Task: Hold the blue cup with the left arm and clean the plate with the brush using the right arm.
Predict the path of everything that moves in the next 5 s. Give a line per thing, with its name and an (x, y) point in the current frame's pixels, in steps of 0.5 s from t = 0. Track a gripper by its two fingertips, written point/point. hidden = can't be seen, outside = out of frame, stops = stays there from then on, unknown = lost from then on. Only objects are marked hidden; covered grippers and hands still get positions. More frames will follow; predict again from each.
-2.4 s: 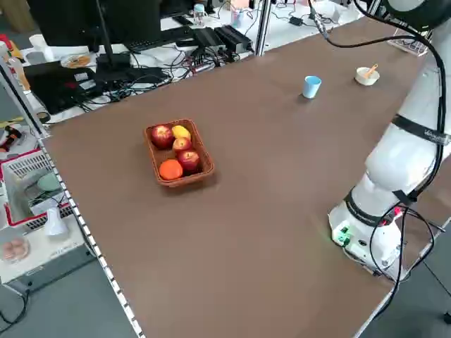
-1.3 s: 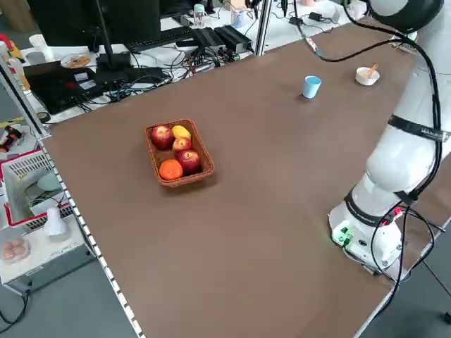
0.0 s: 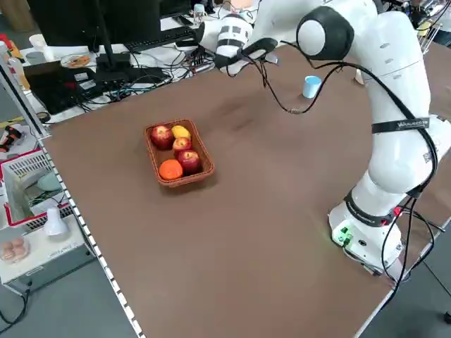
left gripper: (262, 54)/(279, 63) (272, 63)/(287, 73) (281, 73)/(294, 84) (290, 83)/(302, 94) (295, 83)/(306, 94) (299, 82)/(310, 95) (302, 82)/(313, 95) (302, 82)/(314, 95) (304, 82)/(315, 94) (306, 82)/(316, 93) (307, 82)/(318, 92)

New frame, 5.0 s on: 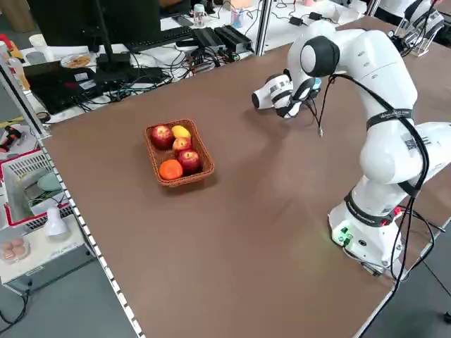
right gripper: (375, 58)/(384, 66) (375, 58)/(383, 65) (375, 58)/(382, 65) (375, 59)/(381, 64) (375, 59)/(380, 63) (376, 59)/(379, 61) (376, 57)/(379, 60) (376, 56)/(379, 58) (376, 52)/(379, 55) (375, 46)/(379, 49) (372, 41)/(376, 43)

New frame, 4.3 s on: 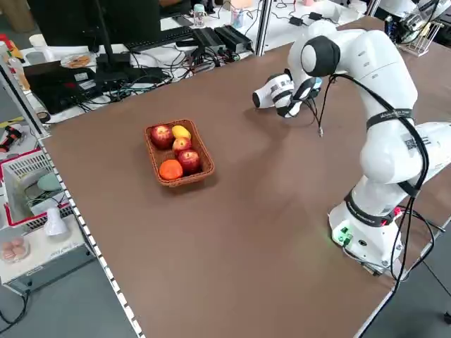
right gripper: (376, 49)/(380, 51) (373, 42)/(377, 45) (369, 40)/(373, 43) (363, 39)/(367, 41) (358, 38)/(362, 40) (344, 38)/(348, 41) (334, 41)/(338, 43) (329, 43)/(333, 46) (327, 45)/(331, 48) (325, 49)/(329, 51) (324, 52)/(328, 55)

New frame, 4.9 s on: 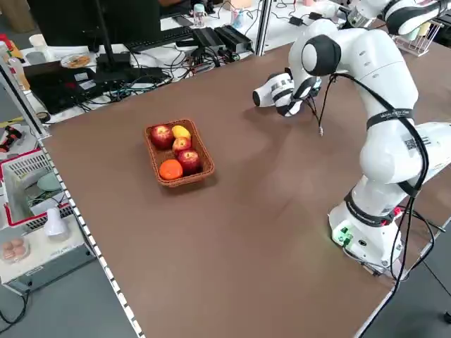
right gripper: (324, 51)/(328, 54) (323, 55)/(327, 58) (322, 58)/(326, 61) (321, 60)/(325, 63) (321, 61)/(325, 64) stops

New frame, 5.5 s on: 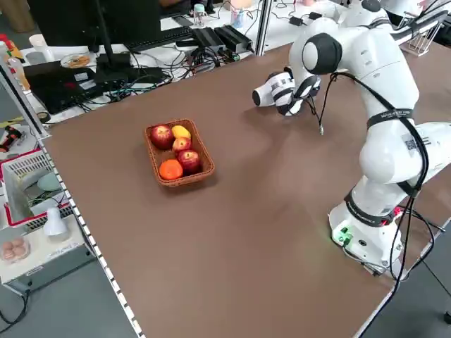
left gripper: (307, 81)/(319, 90) (307, 81)/(319, 90) (307, 81)/(319, 90) (307, 80)/(319, 90) (306, 79)/(319, 88) (305, 76)/(320, 87) (305, 69)/(321, 80) (306, 61)/(322, 73) (297, 56)/(313, 66) (286, 50)/(302, 60) (276, 45)/(291, 54)
right gripper: (320, 63)/(324, 66) (320, 62)/(324, 65) (320, 61)/(324, 63) (323, 48)/(327, 51) (329, 38)/(333, 41) (336, 30)/(340, 32) (345, 27)/(349, 30) (354, 25)/(358, 28) (359, 26)/(363, 29) (363, 28)/(367, 30) (366, 29)/(371, 32)

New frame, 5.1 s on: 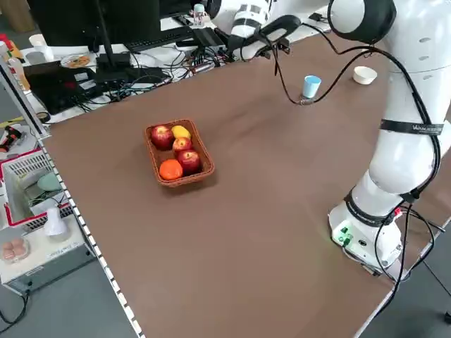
wooden-handled brush: hidden hidden hidden (367, 58) (368, 62) (368, 65) (368, 68) (366, 69) stops
left gripper: (273, 44)/(289, 53) (264, 40)/(284, 46) (255, 36)/(280, 39) (245, 32)/(275, 32) (241, 28)/(268, 26) (236, 24)/(261, 20) (233, 21)/(257, 16) outside outside outside outside
right gripper: (367, 30)/(371, 32) (368, 34)/(373, 37) (370, 39)/(374, 42) (371, 44)/(375, 46) (371, 47)/(375, 50) (371, 50)/(375, 54) (371, 52)/(375, 56) (369, 53)/(375, 57) (368, 54)/(374, 58) (367, 53)/(375, 58) (366, 49)/(376, 55)

